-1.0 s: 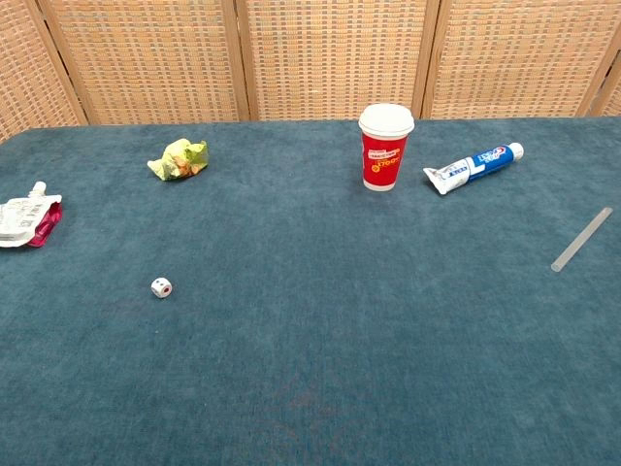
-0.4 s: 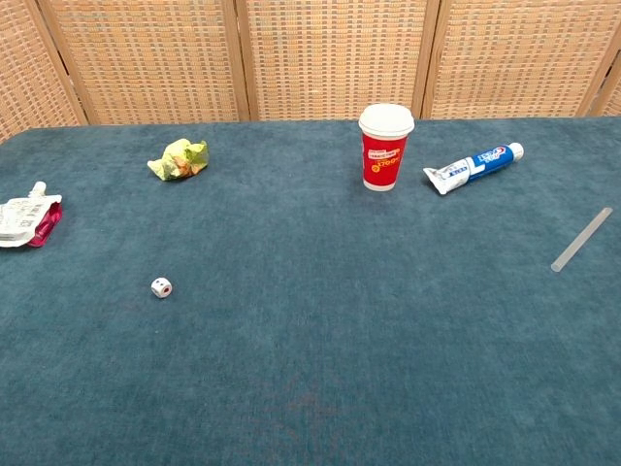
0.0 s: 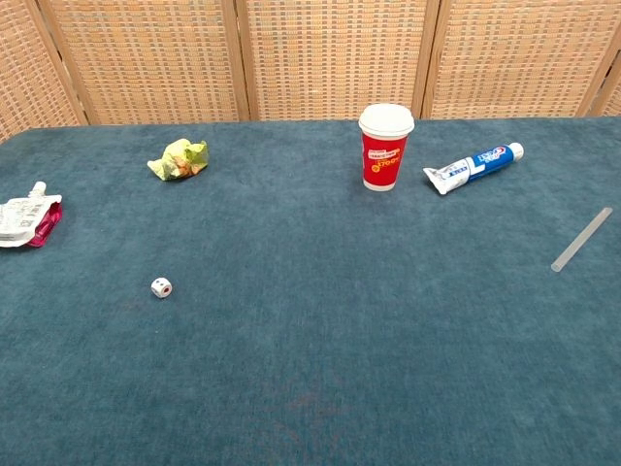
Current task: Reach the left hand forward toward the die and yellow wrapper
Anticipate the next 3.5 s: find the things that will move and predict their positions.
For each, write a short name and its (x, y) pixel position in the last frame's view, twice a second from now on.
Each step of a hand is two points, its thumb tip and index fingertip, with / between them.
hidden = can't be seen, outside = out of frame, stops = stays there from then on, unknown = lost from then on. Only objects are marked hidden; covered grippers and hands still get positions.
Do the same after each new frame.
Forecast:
small white die: (161, 287) (161, 287) (161, 287) (161, 287) (162, 285) (172, 244) (210, 184) (232, 192)
left robot hand: outside (75, 259)/(116, 198) (132, 282)/(159, 248) (150, 297)/(170, 274) (155, 292)/(169, 276) (168, 250)/(178, 236) (189, 185)/(216, 148) (191, 187)/(236, 126)

